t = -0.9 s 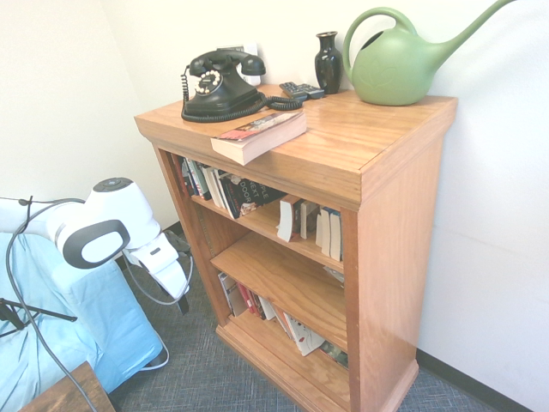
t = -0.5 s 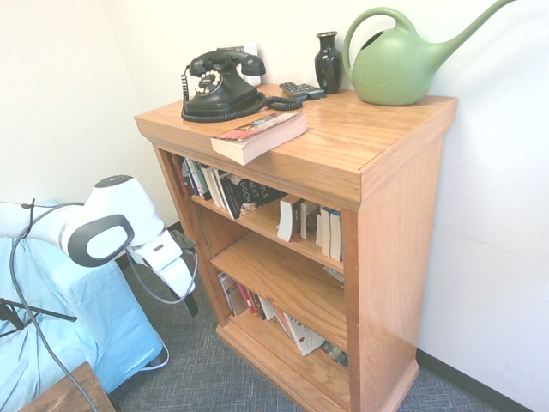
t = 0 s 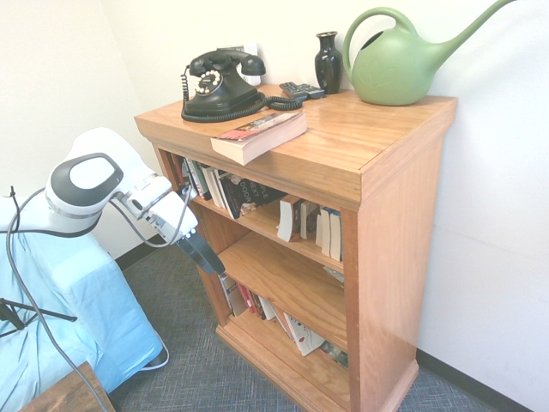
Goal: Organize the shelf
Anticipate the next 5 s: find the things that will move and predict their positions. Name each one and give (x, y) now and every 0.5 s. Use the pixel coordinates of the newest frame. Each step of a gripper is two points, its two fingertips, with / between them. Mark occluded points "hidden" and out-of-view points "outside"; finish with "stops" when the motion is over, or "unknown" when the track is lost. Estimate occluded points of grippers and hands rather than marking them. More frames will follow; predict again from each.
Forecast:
thick paperback book with red lettering: (259, 136) (259, 136) (259, 136) (259, 136) (259, 136) (259, 136) (259, 136) (259, 136) (256, 138) (233, 140) (207, 172)
gripper: (223, 270)/(211, 273) (208, 199)/(213, 225) (229, 146)/(234, 184) (229, 141)/(235, 182) (224, 130)/(230, 172) (241, 124)/(242, 164) (238, 128)/(237, 161) (235, 134)/(231, 157) (228, 140)/(223, 156) (202, 140)/(196, 155) (177, 172)/(170, 184)

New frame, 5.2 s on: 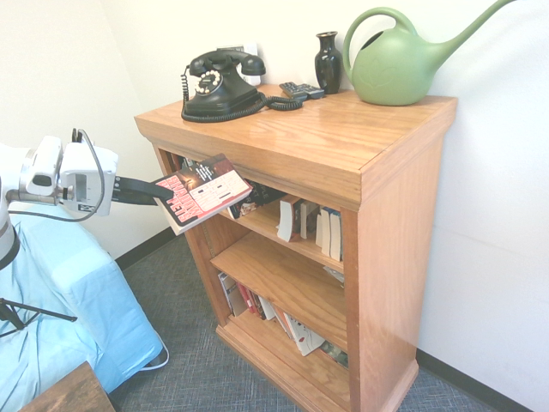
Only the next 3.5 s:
thick paperback book with red lettering: (202, 194) (206, 215) (220, 215) (231, 211) (241, 209) (248, 207) (253, 204) (258, 202)
gripper: (173, 195)/(166, 203) (187, 216)/(178, 221) (204, 215)/(195, 218) (218, 211)/(209, 211) (232, 210)/(223, 209) (240, 210)/(232, 207) (244, 209)/(236, 206) (249, 208)/(240, 204)

